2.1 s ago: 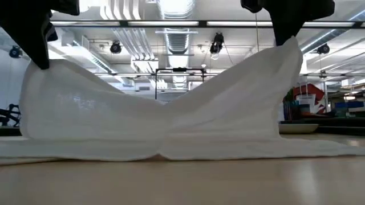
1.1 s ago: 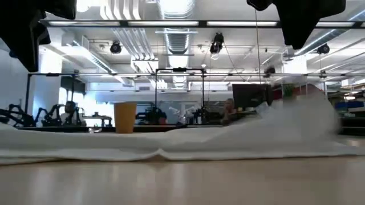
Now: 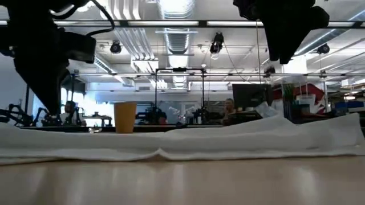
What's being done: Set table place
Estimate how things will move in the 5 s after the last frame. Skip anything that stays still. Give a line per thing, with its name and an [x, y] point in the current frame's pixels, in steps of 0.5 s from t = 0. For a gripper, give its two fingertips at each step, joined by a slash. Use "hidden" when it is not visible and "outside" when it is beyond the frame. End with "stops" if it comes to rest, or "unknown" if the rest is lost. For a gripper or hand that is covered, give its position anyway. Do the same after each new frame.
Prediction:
white cloth napkin: [193, 142] [192, 142] [191, 142] [191, 143] [189, 144] [187, 145] stops
left gripper: [54, 116]/[58, 114] [34, 137]/[39, 136] [41, 134]/[46, 133] [41, 126]/[45, 125] [25, 119]/[28, 118] [9, 112]/[10, 111] [14, 112]/[15, 111] [48, 123]/[52, 122] [45, 112]/[49, 111] stops
right gripper: [273, 61]/[284, 64] [276, 61]/[284, 64] [277, 62]/[284, 64] [277, 62]/[284, 64] [277, 62]/[285, 64] [278, 62]/[285, 64] [281, 71]/[288, 73] [288, 96]/[293, 96] [287, 105]/[296, 105] [278, 119]/[290, 120] [270, 117]/[283, 119]

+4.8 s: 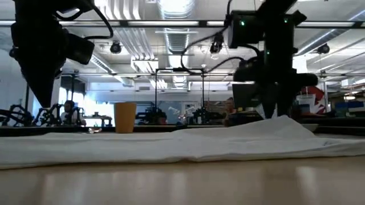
left gripper: [45, 108]/[49, 107] [50, 112]/[54, 111] [54, 117]/[58, 115] [57, 121]/[61, 119] [53, 124]/[57, 123] [53, 125]/[57, 124] [50, 127]/[54, 126] [36, 131]/[41, 130] [24, 137]/[31, 135] [13, 142]/[20, 141] [11, 142]/[19, 141]
right gripper: [268, 121]/[281, 122] [274, 112]/[285, 114] [279, 103]/[288, 106] [281, 100]/[288, 104] [268, 123]/[273, 125] [271, 132]/[276, 133] [271, 134]/[279, 134] [284, 133]/[289, 134] [307, 137]/[314, 138] [331, 140]/[338, 141] [327, 122]/[336, 122]

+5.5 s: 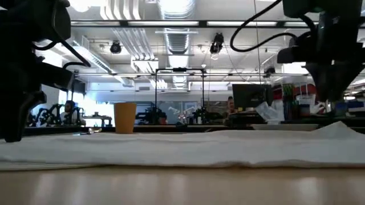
white cloth napkin: [191, 149] [191, 149] [191, 149] [194, 148] [198, 147] [213, 140] [232, 132] [251, 124] [221, 128] [198, 128] [182, 125]
left gripper: [9, 142]/[17, 141] [10, 142]/[18, 141] [6, 142]/[14, 142] [6, 142]/[14, 142] [7, 142]/[15, 142] [11, 142]/[18, 141] [15, 142]/[21, 141] [20, 141]/[25, 140] [22, 141]/[27, 140] [25, 141]/[31, 140] [28, 141]/[37, 139]
right gripper: [323, 103]/[333, 103] [322, 117]/[351, 117] [328, 134]/[358, 133] [333, 137]/[353, 136] [338, 138]/[345, 138] [314, 122]/[319, 121] [283, 101]/[288, 98] [253, 81]/[257, 76] [208, 76]/[213, 71] [175, 68]/[181, 63] [161, 58]/[167, 54]

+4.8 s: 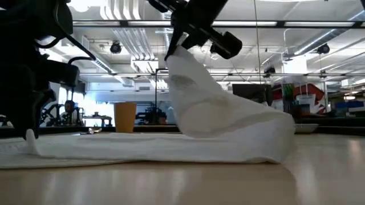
white cloth napkin: [191, 125] [172, 125] [164, 126] [162, 129] [162, 131] [163, 135] [163, 142] [164, 145] stops
left gripper: [27, 141]/[36, 139] [29, 141]/[38, 140] [29, 141]/[39, 140] [30, 142]/[40, 140] [31, 142]/[40, 140] [32, 142]/[41, 140] [33, 142]/[42, 140] [34, 142]/[43, 140] [34, 142]/[43, 140] [62, 120]/[80, 124] [90, 98]/[117, 109]
right gripper: [165, 60]/[171, 56] [157, 56]/[162, 52] [149, 56]/[155, 52] [140, 66]/[146, 63] [136, 74]/[143, 71] [134, 74]/[144, 76] [136, 67]/[153, 82] [153, 80]/[172, 96] [182, 130]/[190, 131] [240, 104]/[247, 104] [298, 77]/[304, 76]

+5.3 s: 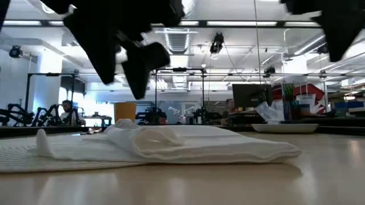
white cloth napkin: [168, 145] [168, 145] [168, 145] [168, 145] [164, 146] [159, 145] [157, 145] [150, 143] [142, 141] [141, 142] [140, 143]
left gripper: [107, 84]/[139, 99] [152, 85]/[175, 103] [153, 130]/[178, 136] [149, 135]/[172, 139] [143, 137]/[162, 139] [137, 135]/[147, 136] [117, 126]/[123, 127] [73, 112]/[80, 111] [47, 96]/[49, 93] [84, 82]/[69, 77] [120, 68]/[89, 60]
right gripper: [332, 61]/[338, 60] outside outside outside outside outside outside outside outside outside [295, 100]/[305, 106]

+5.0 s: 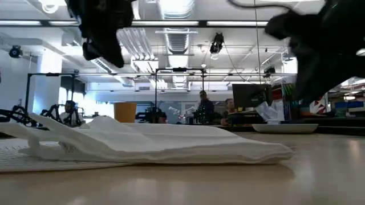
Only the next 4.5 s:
left gripper: [120, 68]/[89, 60] [119, 83]/[90, 73] [119, 94]/[92, 84] [120, 101]/[92, 90] [122, 108]/[93, 97] [90, 113]/[75, 109] [85, 104]/[44, 113] [74, 115]/[33, 126] [81, 127]/[56, 130] [87, 130]/[74, 131]
right gripper: [295, 100]/[305, 106] [244, 96]/[264, 108] [213, 97]/[238, 111] [211, 104]/[236, 116] [210, 111]/[233, 122] [212, 111]/[236, 123] [215, 112]/[237, 122] [223, 114]/[234, 119] [227, 117]/[233, 119] [229, 118]/[233, 120]

